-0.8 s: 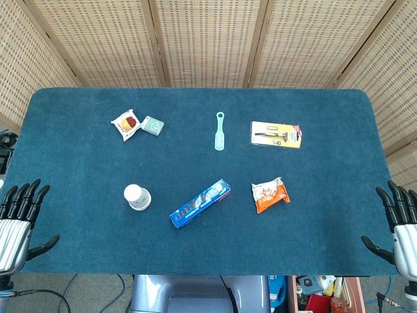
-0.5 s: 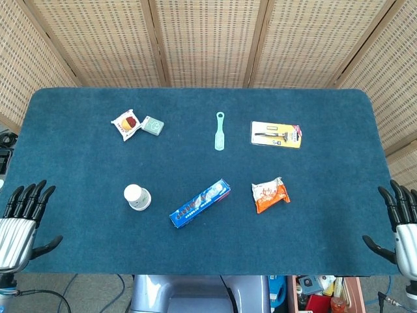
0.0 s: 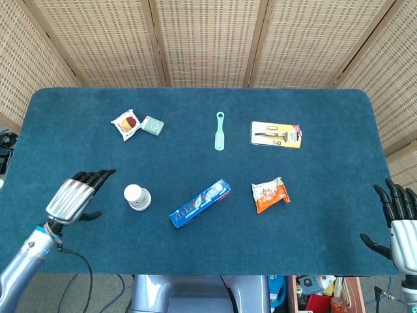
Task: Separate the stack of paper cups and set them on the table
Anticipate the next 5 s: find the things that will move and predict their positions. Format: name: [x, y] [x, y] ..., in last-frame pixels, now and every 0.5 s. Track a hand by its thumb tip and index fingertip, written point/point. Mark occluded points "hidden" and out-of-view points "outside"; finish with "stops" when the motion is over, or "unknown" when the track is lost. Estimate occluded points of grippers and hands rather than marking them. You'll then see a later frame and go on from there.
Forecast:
single white paper cup: [137, 196] [137, 196] [137, 196] [137, 197] [138, 188] [153, 173] [195, 170] [223, 174] [229, 178] stops
stack of white paper cups: [137, 198] [137, 198] [137, 198] [137, 198] [141, 189] [157, 174] [199, 171] [227, 176] [233, 180] stops
left hand: [102, 213]/[115, 171] [118, 207]/[133, 175] [126, 207]/[141, 177] [128, 205]/[140, 179] [130, 196]/[134, 172] [145, 182]/[143, 159] [186, 177]/[184, 155] [214, 181]/[213, 158] [221, 185]/[220, 162] stops
right hand: [361, 234]/[375, 185] [362, 233]/[376, 185] [364, 232]/[381, 183] [364, 232]/[380, 183] [358, 233]/[370, 184] [331, 219]/[331, 176] [305, 203]/[295, 171] [274, 191]/[262, 169] [255, 187]/[244, 170] [250, 188]/[238, 172] [247, 189]/[234, 174]

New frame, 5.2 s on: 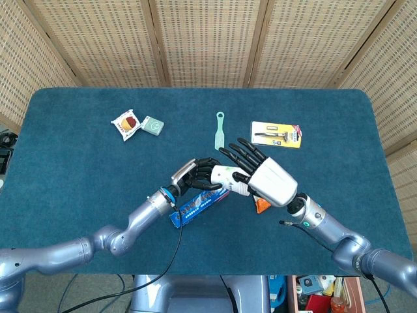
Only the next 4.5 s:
single white paper cup: [228, 179] [228, 179] [229, 179] [224, 177] [201, 162] [163, 155] [137, 162] [115, 170] stops
stack of white paper cups: [233, 180] [232, 180] [233, 181] [237, 181] [253, 182] [282, 193] [299, 203] hidden [298, 211] [298, 211]
left hand: [222, 186]/[220, 164] [222, 186]/[220, 164] [222, 187]/[221, 164] [218, 185]/[216, 162] [194, 170]/[192, 149] [157, 162]/[154, 140] [128, 169]/[130, 147] [107, 176]/[113, 154] [109, 177]/[120, 140] [104, 171]/[108, 129]
right hand: [247, 189]/[233, 175] [246, 189]/[231, 177] [247, 190]/[233, 178] [250, 190]/[237, 178] [267, 190]/[255, 177] [288, 197]/[277, 188] [296, 202]/[286, 204] [295, 203]/[287, 210] [292, 206]/[272, 205] [291, 200]/[272, 180]

